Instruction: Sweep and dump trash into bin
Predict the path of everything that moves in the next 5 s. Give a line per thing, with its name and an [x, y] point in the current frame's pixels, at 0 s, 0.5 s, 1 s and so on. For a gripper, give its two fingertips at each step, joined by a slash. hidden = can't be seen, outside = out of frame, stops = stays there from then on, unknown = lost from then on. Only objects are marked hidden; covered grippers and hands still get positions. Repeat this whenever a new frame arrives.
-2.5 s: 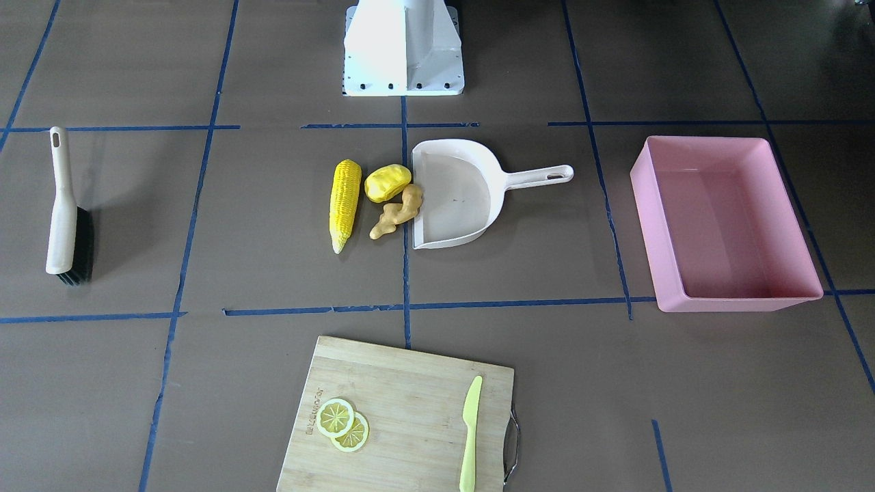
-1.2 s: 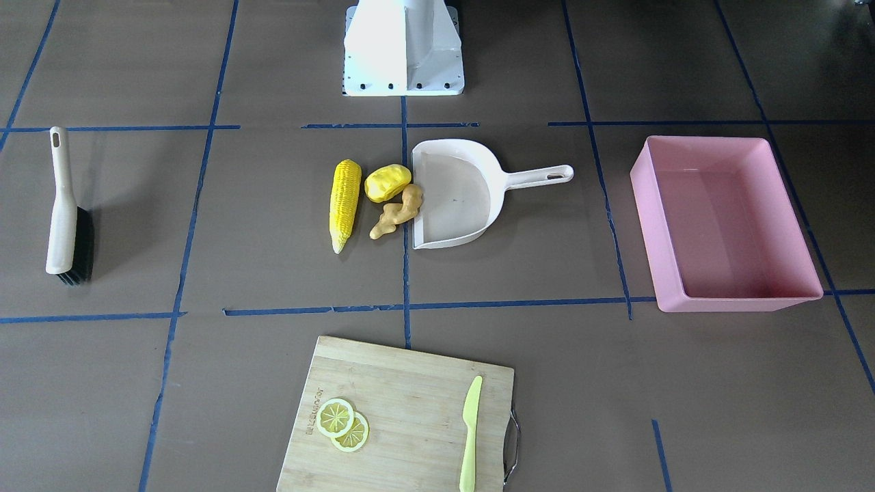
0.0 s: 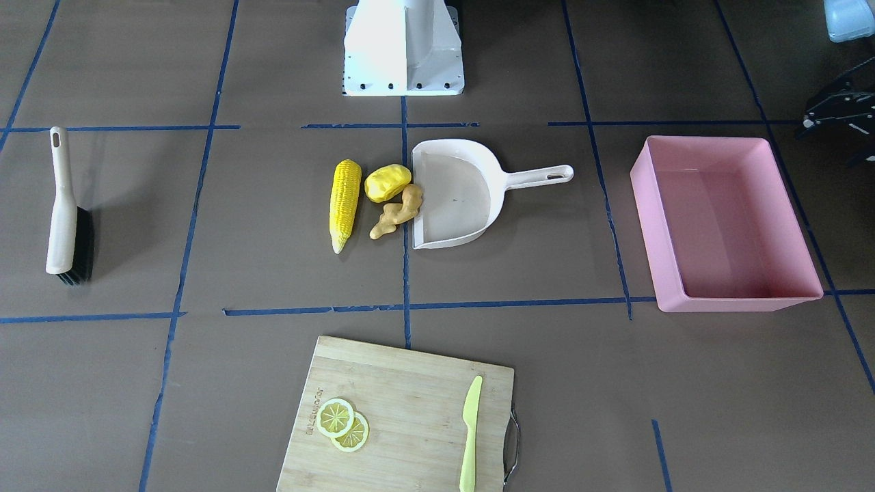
white hand brush with black bristles: [67, 219] [67, 219] [67, 220] [68, 222] [69, 224] [76, 219] [83, 214] [102, 205] [130, 196] [157, 190] [185, 183]
robot's left gripper: [851, 163]/[802, 138] [718, 176]/[678, 137] [612, 183]/[580, 140] [589, 186]/[559, 145] [586, 186]/[556, 144] [586, 185]/[555, 144] [570, 179]/[543, 137] [551, 183]/[537, 142] [540, 195]/[531, 155] [535, 197]/[526, 157] [535, 201]/[530, 162]
robot's right gripper: outside outside [42, 163]/outside [75, 163]/[25, 171] [88, 158]/[39, 167] [85, 160]/[55, 166] [87, 155]/[73, 158] [106, 142]/[92, 146] [149, 130]/[136, 134] [183, 120]/[171, 123] [195, 120]/[183, 123]

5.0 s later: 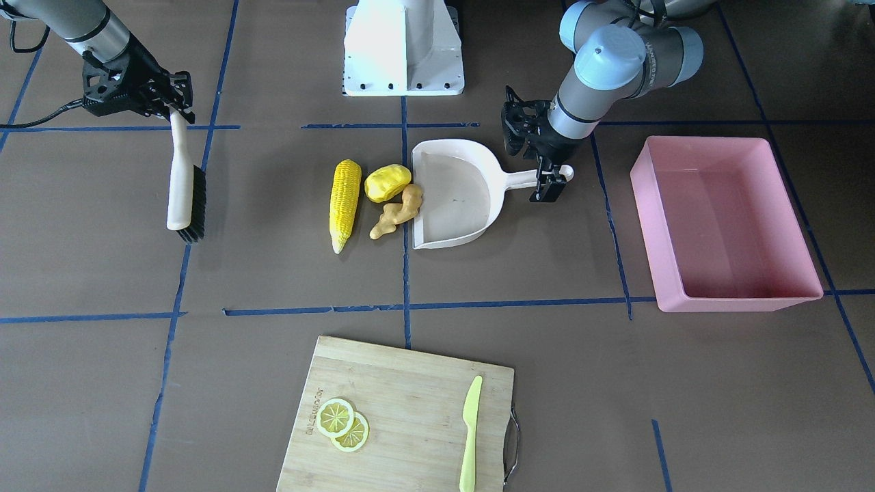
white hand brush with black bristles: [185, 183] [192, 182] [206, 182] [234, 181] [262, 181] [282, 179] [294, 175] [307, 172] [326, 170] [344, 168] [362, 166]
white dustpan: [466, 191] [466, 191] [465, 192] [461, 193] [457, 194] [455, 196] [454, 201] [454, 205] [446, 204] [437, 202] [429, 200]
yellow corn cob: [344, 205] [344, 205] [344, 205] [344, 205] [344, 205] [344, 205] [344, 205] [345, 205] [350, 205] [368, 204] [386, 204]
yellow lemon-like lump: [387, 182] [387, 182] [387, 182] [386, 182] [386, 183] [385, 183] [385, 183] [384, 183] [387, 179] [401, 180] [416, 180]
tan ginger root: [398, 212] [398, 212] [397, 213] [393, 214] [390, 216] [388, 218] [387, 219] [385, 220] [384, 220] [401, 221] [418, 221]
robot's left gripper: [535, 201]/[530, 162] [538, 202]/[532, 164] [538, 201]/[534, 175] [536, 194]/[535, 181] [530, 196]/[529, 182] [524, 202]/[523, 188] [527, 207]/[525, 194] [526, 208]/[524, 195] [519, 207]/[518, 194] [504, 201]/[502, 188] [496, 202]/[494, 189]
robot's right gripper: [195, 120]/[183, 123] [205, 120]/[192, 123] [216, 120]/[203, 122] [244, 125]/[231, 127] [275, 121]/[263, 123] [298, 113]/[286, 114] [306, 111]/[294, 113] [316, 110]/[304, 111] [336, 111]/[324, 112] [362, 111]/[350, 112] [377, 108]/[365, 110]

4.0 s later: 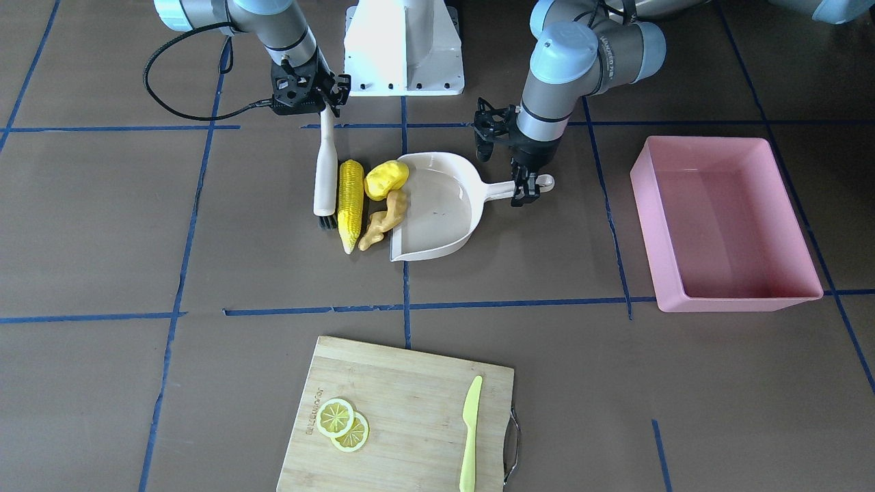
white hand brush with black bristles: [327, 169] [345, 168] [363, 166] [357, 159] [322, 149] [243, 161] [163, 173] [115, 179] [87, 180] [59, 181] [54, 182]
white dustpan: [446, 204] [437, 202] [428, 200] [419, 200] [420, 201] [491, 207] [563, 212] [642, 209] [726, 201] [810, 193] [832, 188]
yellow corn cob: [350, 205] [369, 204] [387, 204] [392, 204] [393, 204] [467, 209] [541, 214] [616, 211] [692, 203] [767, 195] [729, 218]
yellow lemon-like lump: [387, 179] [402, 180] [416, 180] [419, 181] [419, 182] [491, 184] [562, 185] [640, 182] [722, 176] [804, 169] [742, 176]
tan ginger root: [384, 220] [402, 221] [419, 221] [424, 222] [427, 223] [507, 228] [587, 232] [669, 228] [752, 218] [835, 208] [775, 210]
robot's left gripper: [518, 206]/[517, 193] [504, 201]/[502, 188] [496, 202]/[494, 189] [491, 201]/[489, 189] [485, 201]/[482, 188] [516, 203]/[511, 189] [627, 191]/[617, 177] [749, 175]/[735, 161] [853, 160]/[838, 147] outside outside
robot's right gripper: [337, 111]/[325, 112] [363, 111]/[351, 112] [377, 108]/[365, 110] [374, 99]/[362, 101] [341, 81]/[328, 82] [274, 73]/[260, 72] [203, 98]/[187, 98] [140, 107]/[123, 106] [104, 108]/[86, 107] [88, 108]/[70, 107] [86, 111]/[68, 110]

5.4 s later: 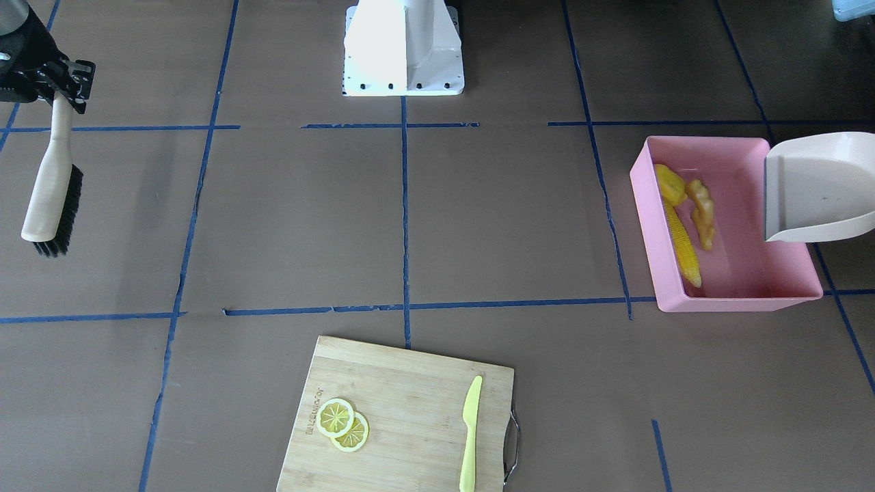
white hand brush with black bristles: [53, 183] [48, 185] [43, 186] [40, 187] [39, 187] [38, 188] [37, 189] [35, 192] [32, 196] [31, 199] [30, 205]
white dustpan: [839, 184] [774, 182] [709, 180] [618, 178] [534, 178] [506, 183] [478, 188] [471, 191] stops
tan ginger root: [701, 213] [716, 222] [730, 232] [737, 236] stops
robot's left gripper: outside outside [854, 178]/[842, 163] [693, 181]/[688, 165] [615, 189]/[613, 173] [579, 193]/[577, 179] [550, 189]/[548, 175] [541, 189]/[539, 175] [540, 194]/[538, 180] [549, 200]/[542, 164] [601, 207]/[586, 168]
robot's right gripper: [86, 111]/[68, 110] [83, 111]/[65, 110] [74, 113]/[56, 112] [73, 113]/[55, 112] [72, 113]/[54, 112] [70, 114]/[52, 113] [71, 114]/[52, 113] [70, 116]/[52, 115] [65, 125]/[47, 125] [62, 132]/[45, 132] [56, 131]/[40, 131]

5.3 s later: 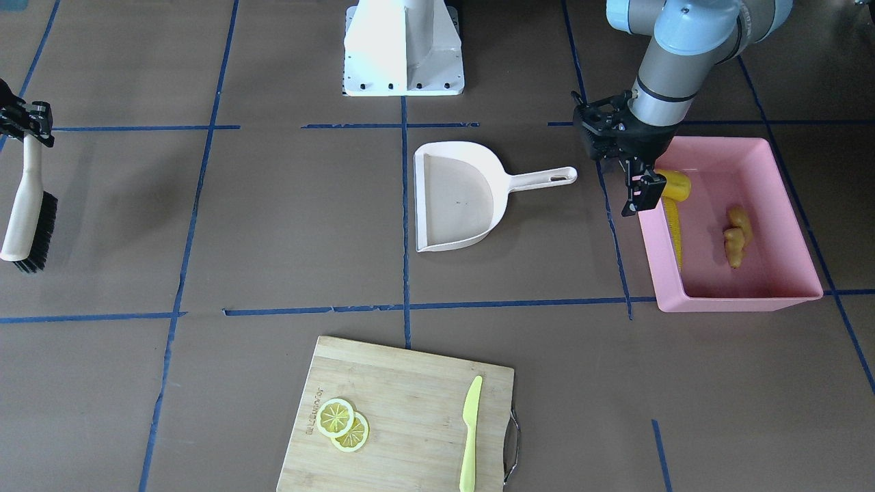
robot's left gripper: [627, 214]/[608, 175] [648, 218]/[626, 179] [650, 218]/[628, 180] [650, 218]/[628, 180] [653, 219]/[631, 180] [732, 232]/[698, 193] outside/[828, 209] outside outside outside outside
robot's right gripper: [56, 142]/[41, 143] [56, 151]/[42, 153] [55, 152]/[41, 153] [57, 152]/[43, 153] [68, 150]/[34, 152] [39, 151]/outside outside outside outside outside outside

